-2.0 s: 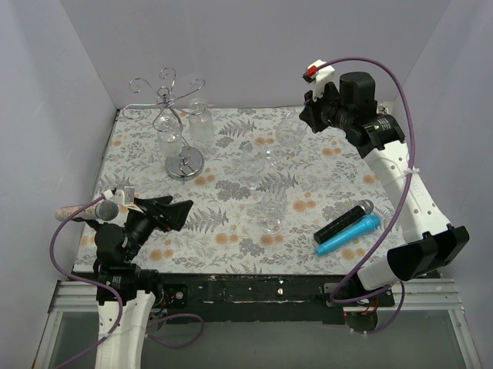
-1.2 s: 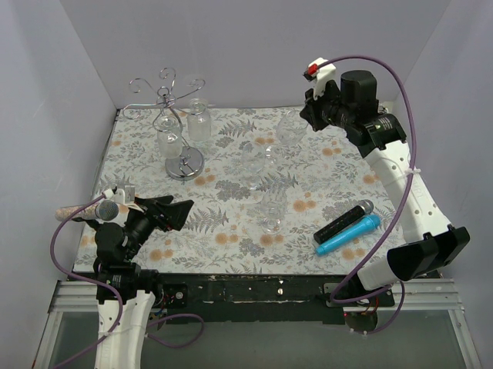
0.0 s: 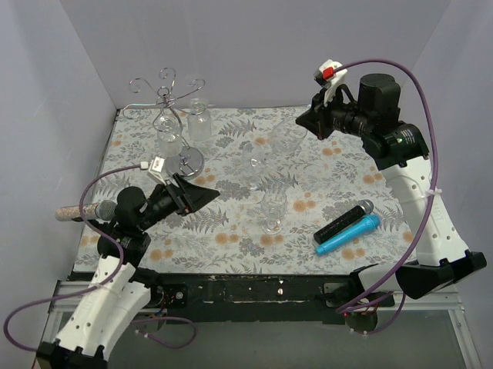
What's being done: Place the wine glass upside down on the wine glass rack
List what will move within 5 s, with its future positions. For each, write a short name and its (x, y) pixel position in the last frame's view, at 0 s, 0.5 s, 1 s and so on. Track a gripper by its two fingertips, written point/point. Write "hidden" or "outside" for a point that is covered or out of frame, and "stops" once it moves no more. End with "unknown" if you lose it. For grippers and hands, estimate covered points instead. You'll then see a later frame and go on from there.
clear wine glass: (282, 141) (278, 148) (274, 152) (272, 154) (269, 156) (263, 159) (256, 162) (251, 169) (244, 176) (233, 175) (211, 168)
robot's left gripper: (208, 195)/(219, 191) (238, 189)/(253, 180) (241, 180)/(249, 173) (243, 181)/(248, 176) (246, 181)/(248, 179) (235, 183)/(236, 182) (229, 187)/(230, 186) (217, 190)/(219, 189) (207, 195)/(208, 194) (193, 190)/(196, 189) (162, 182)/(165, 181)
robot's right gripper: (297, 119)/(297, 119) (292, 126)/(292, 126) (288, 130)/(288, 130) (286, 130)/(286, 130) (285, 131)/(285, 131) (281, 136)/(282, 134) (278, 143)/(284, 130) (279, 152)/(286, 133) (296, 148)/(303, 127) (303, 145)/(312, 126) (305, 144)/(315, 126)

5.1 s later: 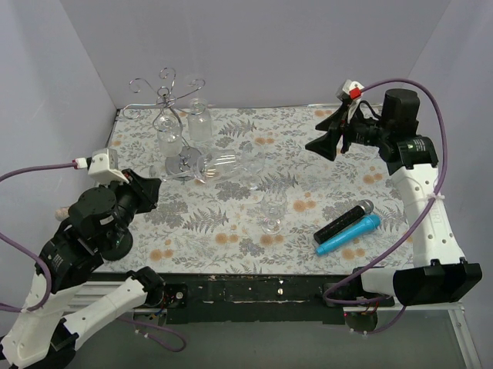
clear wine glass: (208, 167) (186, 174) (160, 181) (143, 171) (137, 162) (135, 154) (130, 147) (134, 138) (139, 135) (145, 131) (145, 128)
robot's left gripper: (156, 179)/(159, 178) (135, 173)/(140, 173) (122, 173)/(126, 174) (124, 164)/(128, 166) (119, 158)/(123, 160) (115, 146)/(118, 148) (119, 130)/(122, 132) (126, 118)/(128, 121) (130, 113)/(132, 116) (137, 108)/(140, 111) (139, 100)/(142, 103)
robot's right gripper: (305, 145)/(315, 127) (304, 151)/(313, 134) (302, 155)/(311, 140) (306, 157)/(314, 143) (309, 159)/(316, 144) (311, 162)/(315, 147) (308, 173)/(311, 161) stops

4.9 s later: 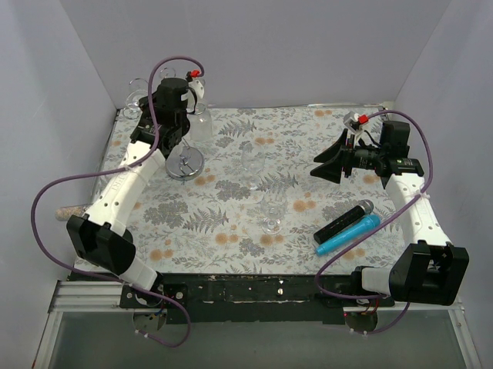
clear wine glass: (146, 127) (142, 130) (138, 134) (135, 136) (137, 139) hidden hidden hidden hidden (140, 138) (139, 138)
robot's left gripper: (140, 101)/(142, 103) (132, 101)/(135, 104) (124, 104)/(127, 106) (123, 112)/(126, 114) (126, 117)/(129, 119) (128, 117)/(132, 121) (126, 116)/(136, 124) (118, 115)/(145, 128) (102, 123)/(140, 132) (95, 137)/(137, 137) (109, 164)/(145, 159)

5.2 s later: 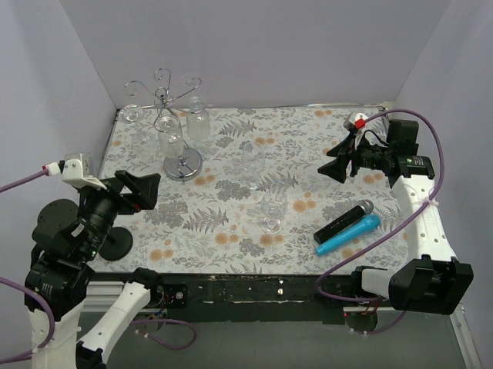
robot's left gripper: (126, 175)/(158, 172) (148, 186)/(174, 186) (154, 187)/(179, 188) (155, 189)/(179, 191) (156, 190)/(180, 192) (156, 190)/(181, 192) (158, 191)/(182, 193) (158, 193)/(182, 195) stops
robot's right gripper: (318, 169)/(326, 154) (319, 169)/(329, 154) (319, 171)/(328, 157) (311, 178)/(320, 162) (305, 185)/(312, 167) (306, 185)/(312, 165) (307, 189)/(311, 166) (306, 183)/(312, 161) (305, 179)/(313, 159) (307, 173)/(317, 154) (310, 161)/(323, 144)

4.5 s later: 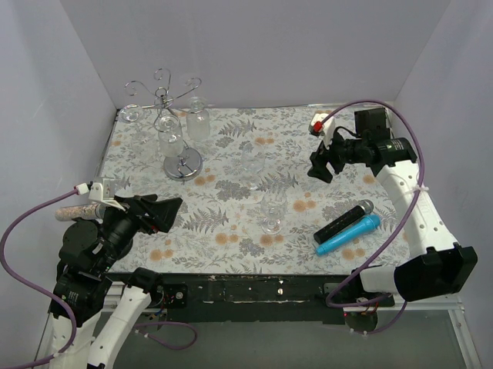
clear wine glass: (253, 164) (253, 164) (253, 164) (253, 164) (253, 164) (254, 164) (254, 164) (258, 160) (271, 148) (285, 141) (289, 144)
robot's left gripper: (156, 194)/(180, 197) (156, 195)/(180, 197) (156, 195)/(180, 197) (157, 195)/(180, 195) (157, 195)/(179, 194) (156, 198)/(178, 197) (156, 198)/(178, 197) (160, 197)/(180, 198) (174, 190)/(191, 193) (194, 185)/(207, 188) (199, 183)/(211, 187)
robot's right gripper: (307, 173)/(317, 154) (310, 161)/(323, 143) (289, 153)/(299, 141) (265, 150)/(275, 136) (255, 148)/(265, 138) (259, 144)/(263, 140) (260, 145)/(260, 145) (261, 145)/(261, 145) (280, 127)/(280, 127) (300, 120)/(300, 120) (302, 124)/(302, 124)

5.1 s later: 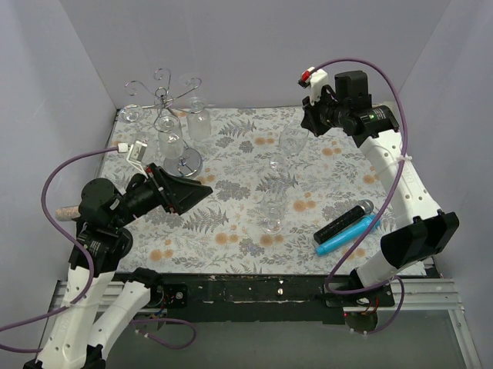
clear wine glass: (290, 145) (291, 145) (292, 146) (294, 149) (297, 148) (301, 145) (300, 130) (296, 128) (294, 130) stops
robot's left gripper: (201, 182)/(212, 187) (205, 179)/(214, 185) (236, 193)/(245, 201) (264, 202)/(282, 212) (263, 192)/(283, 200) (257, 170)/(276, 170) (255, 155)/(272, 150) (251, 155)/(268, 146) (253, 157)/(266, 147) (257, 158)/(263, 151) (260, 156)/(263, 152)
robot's right gripper: (302, 124)/(302, 124) (302, 126)/(302, 126) (301, 126)/(301, 126) (306, 128)/(306, 128) (308, 128)/(308, 128) (314, 124)/(314, 124) (314, 110)/(314, 110) (311, 106)/(311, 106) stops

